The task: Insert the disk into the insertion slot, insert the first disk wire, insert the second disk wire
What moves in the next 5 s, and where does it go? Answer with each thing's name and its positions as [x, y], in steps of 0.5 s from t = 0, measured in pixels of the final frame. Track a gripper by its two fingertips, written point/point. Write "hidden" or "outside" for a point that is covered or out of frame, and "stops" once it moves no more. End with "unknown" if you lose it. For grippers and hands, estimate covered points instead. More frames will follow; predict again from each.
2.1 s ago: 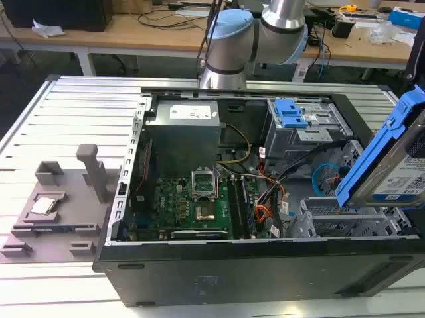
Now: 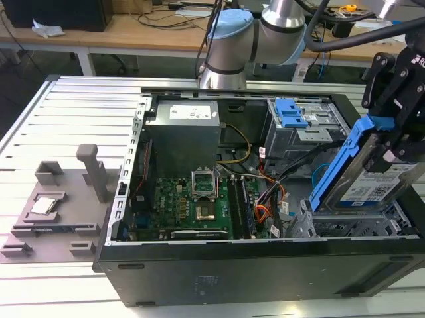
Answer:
hard drive in blue caddy: [377, 170] [374, 174] [371, 177] [368, 181] [365, 184] [362, 188] [357, 192] [353, 197] [345, 208] [335, 220] [329, 228]
gripper: [366, 146]/[376, 162] [363, 150]/[373, 166] [360, 154]/[370, 170] [357, 158]/[367, 174] [355, 161]/[365, 177] [351, 167]/[360, 182] [349, 171]/[357, 186] [347, 174]/[355, 189] [346, 175]/[354, 191] [345, 174]/[355, 193] [348, 181]/[350, 186]

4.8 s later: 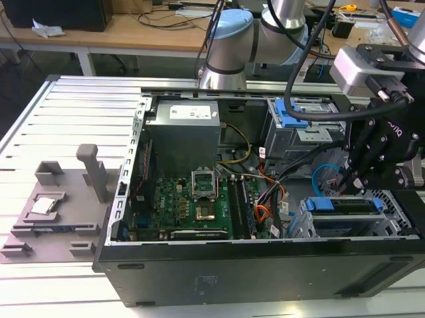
gripper: [346, 178]/[352, 189] [349, 184]/[349, 184] [349, 184]/[349, 184] [351, 184]/[352, 184] [365, 178]/[365, 178] [359, 168]/[359, 169] [358, 167]/[360, 170] [355, 165]/[362, 176] [354, 169]/[360, 179] [354, 173]/[360, 183] [356, 176]/[358, 180]

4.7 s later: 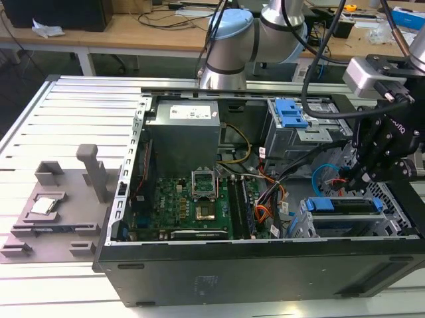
multicoloured power cable with black plug: [346, 185] [346, 185] [347, 186] [348, 188] [349, 189] [350, 191] [350, 191] [350, 192] stops
gripper: [355, 175]/[359, 181] [356, 176]/[358, 180] [359, 179]/[361, 182] [360, 183]/[362, 187] [361, 186]/[363, 190] [361, 187]/[364, 191] [362, 187]/[364, 190] [362, 188]/[364, 192] [362, 190]/[364, 194] stops

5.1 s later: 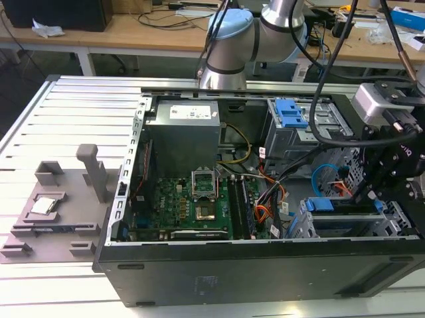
gripper: [361, 192]/[363, 196] [362, 187]/[367, 195] [370, 176]/[372, 180] [378, 166]/[378, 166] [378, 165]/[379, 166] [378, 165]/[379, 166] [378, 165]/[379, 166] [376, 162]/[381, 169] [366, 158]/[375, 172] [351, 156]/[360, 170] [339, 160]/[347, 174]

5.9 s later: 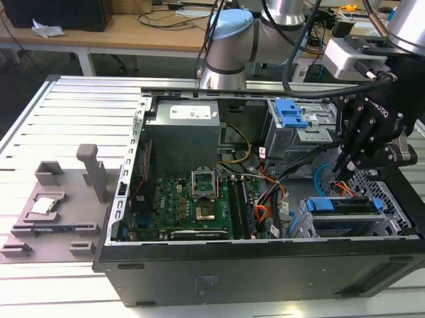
blue SATA data cable: [328, 177] [329, 179] [329, 182] [330, 184] stops
gripper: [341, 166]/[345, 172] [342, 169]/[344, 172] [345, 179]/[347, 182] [346, 185]/[348, 188] [346, 187]/[348, 190] [345, 188]/[347, 191] [345, 190]/[347, 193] stops

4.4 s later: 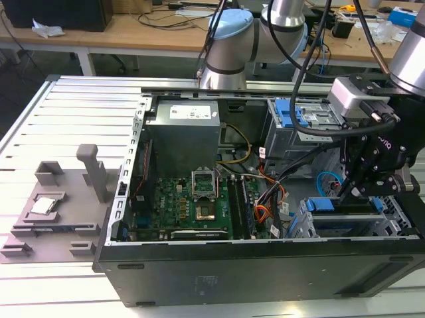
gripper: [347, 191]/[349, 194] [347, 191]/[349, 194] [347, 191]/[349, 194] [345, 190]/[350, 197] [345, 190]/[349, 197] [345, 192]/[348, 196] [346, 193]/[347, 196] [349, 189]/[351, 192] [353, 183]/[355, 186] [350, 178]/[359, 191] [348, 180]/[357, 194]

